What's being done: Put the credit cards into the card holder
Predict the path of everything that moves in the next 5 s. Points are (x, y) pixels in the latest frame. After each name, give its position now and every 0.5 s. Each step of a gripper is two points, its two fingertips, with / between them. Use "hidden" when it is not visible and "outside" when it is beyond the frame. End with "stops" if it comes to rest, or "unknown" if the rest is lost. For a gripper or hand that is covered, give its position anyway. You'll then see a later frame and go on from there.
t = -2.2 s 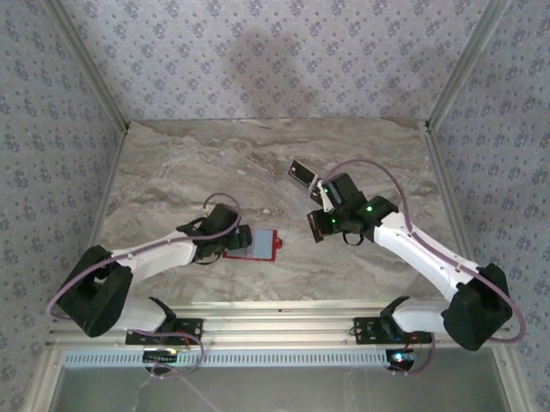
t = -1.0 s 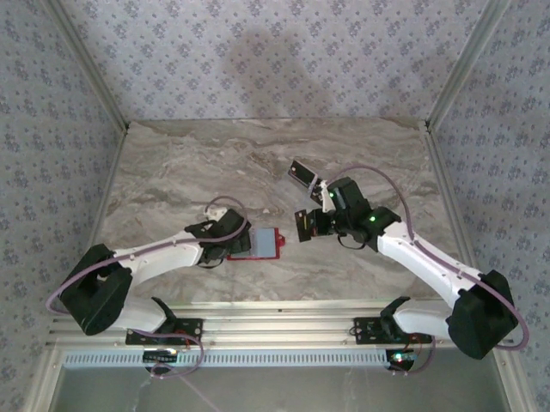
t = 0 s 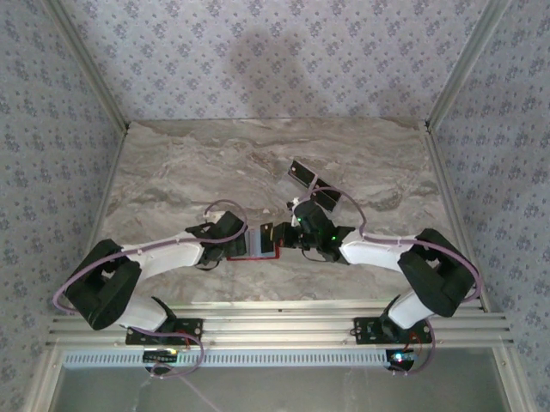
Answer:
black credit card: (267, 238) (260, 238) (257, 239) (255, 239) (253, 240) (253, 242) (252, 242) (252, 243) (250, 243) stops
robot's left gripper: (206, 247)/(236, 243) (206, 247)/(236, 242) (205, 248)/(234, 242) (204, 248)/(234, 243) (204, 249)/(233, 243) (203, 249)/(233, 242) (203, 249)/(232, 242) (202, 249)/(232, 243) (194, 249)/(224, 242) stops
robot's right gripper: (272, 234)/(273, 235) (265, 235)/(266, 235) (263, 235)/(264, 235) (261, 236)/(262, 236) (260, 237)/(261, 237) (261, 239)/(261, 239) (261, 240)/(262, 241) (258, 240)/(259, 240) (258, 240)/(259, 240) (257, 239)/(257, 239) (253, 240)/(254, 240)

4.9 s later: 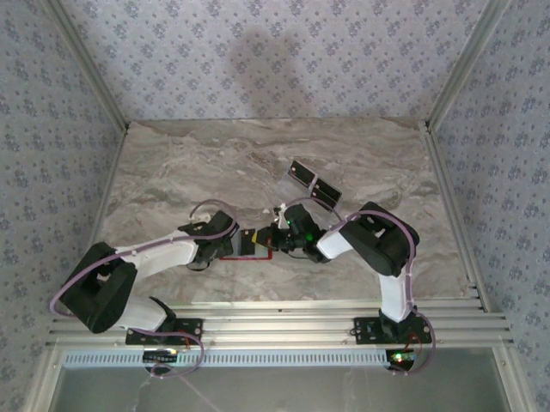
black credit card: (247, 242) (244, 242) (241, 243) (241, 243) (240, 243) (239, 243) (235, 243) stops
robot's left gripper: (191, 252)/(220, 245) (191, 252)/(221, 245) (189, 252)/(219, 244) (180, 250)/(210, 241) (179, 256)/(208, 247) (181, 257)/(211, 248) (181, 257)/(210, 248) (178, 257)/(207, 247) (176, 259)/(206, 249) (176, 260)/(205, 249) (168, 260)/(197, 248)
robot's right gripper: (254, 239)/(254, 239) (252, 240)/(252, 240) (243, 236)/(251, 240) (253, 236)/(256, 237) (251, 239)/(252, 239) (246, 240)/(247, 240) (239, 238)/(239, 238) (247, 238)/(248, 238) (245, 245)/(245, 245) (239, 247)/(239, 247) (245, 249)/(246, 249)

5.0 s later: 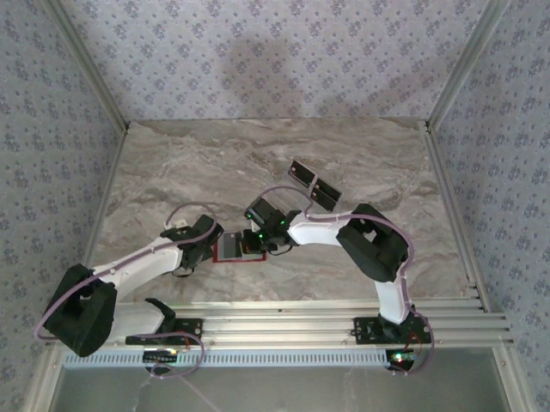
red card holder: (240, 246) (254, 243) (252, 243) (250, 243) (250, 243) (250, 243) (255, 245) (265, 250) stops
black credit card: (231, 245) (246, 242) (244, 242) (241, 241) (241, 241) (242, 241) (247, 244) (255, 249) stops
robot's left gripper: (168, 260)/(197, 248) (172, 260)/(202, 251) (176, 258)/(206, 250) (177, 257)/(207, 250) (177, 257)/(207, 250) (177, 256)/(207, 250) (191, 251)/(222, 244) (199, 247)/(230, 241) (206, 247)/(236, 243) stops
robot's right gripper: (245, 249)/(246, 249) (259, 246)/(260, 246) (256, 248)/(256, 247) (252, 247)/(253, 247) (246, 243)/(247, 243) (251, 245)/(252, 245) (270, 254)/(270, 254) stops

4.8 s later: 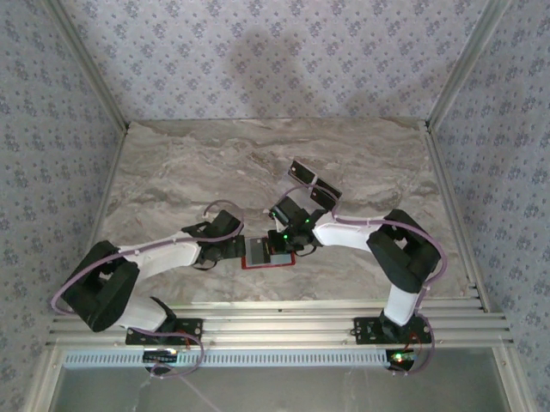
black credit card: (259, 251) (258, 251) (254, 251) (252, 252) (251, 252) (252, 252) (252, 252) (252, 252) (250, 253) stops
robot's left gripper: (208, 249)/(237, 246) (207, 250)/(236, 247) (207, 250)/(236, 246) (207, 250)/(236, 246) (207, 250)/(236, 246) (198, 243)/(228, 237) (214, 248)/(242, 241) (220, 248)/(246, 240) (221, 248)/(248, 240) stops
robot's right gripper: (271, 249)/(271, 249) (271, 251)/(271, 251) (265, 251)/(266, 251) (262, 254)/(263, 254) (263, 250)/(268, 250) (271, 250)/(284, 249) (284, 250)/(301, 247) (288, 250)/(298, 248) (290, 248)/(295, 247) stops

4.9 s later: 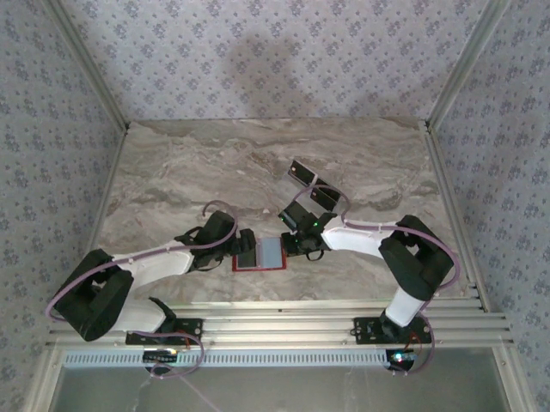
red card holder: (260, 254) (261, 255) (263, 255) (270, 254) (275, 254) stops
black credit card: (247, 254) (248, 254) (253, 253) (268, 253) hidden hidden (279, 253) (279, 253) (279, 253) (279, 253) hidden
robot's left gripper: (224, 247)/(251, 239) (236, 247)/(261, 240) (237, 246)/(262, 238) (259, 238)/(283, 233) (279, 235)/(303, 230) (287, 239)/(310, 234) (278, 229)/(304, 225) (226, 229)/(256, 226) (230, 254)/(259, 254) (241, 254)/(270, 255) (242, 260)/(271, 263)
robot's right gripper: (289, 248)/(293, 247) (289, 249)/(294, 248) (290, 249)/(294, 248) (289, 247)/(294, 246) (303, 243)/(316, 243) (309, 248)/(321, 248) (305, 246)/(317, 246) (305, 244)/(317, 244) (304, 244)/(317, 245) (303, 245)/(315, 246) (299, 247)/(312, 248)

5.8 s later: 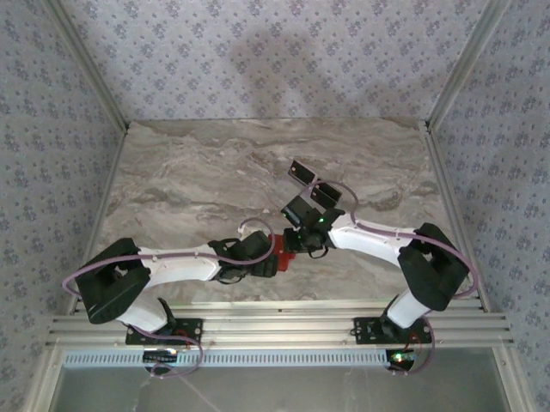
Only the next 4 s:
robot's right gripper: (288, 246)/(297, 245) (294, 248)/(298, 248) (295, 249)/(296, 249) (289, 246)/(290, 246) (284, 246)/(285, 246) (281, 246)/(282, 246) stops

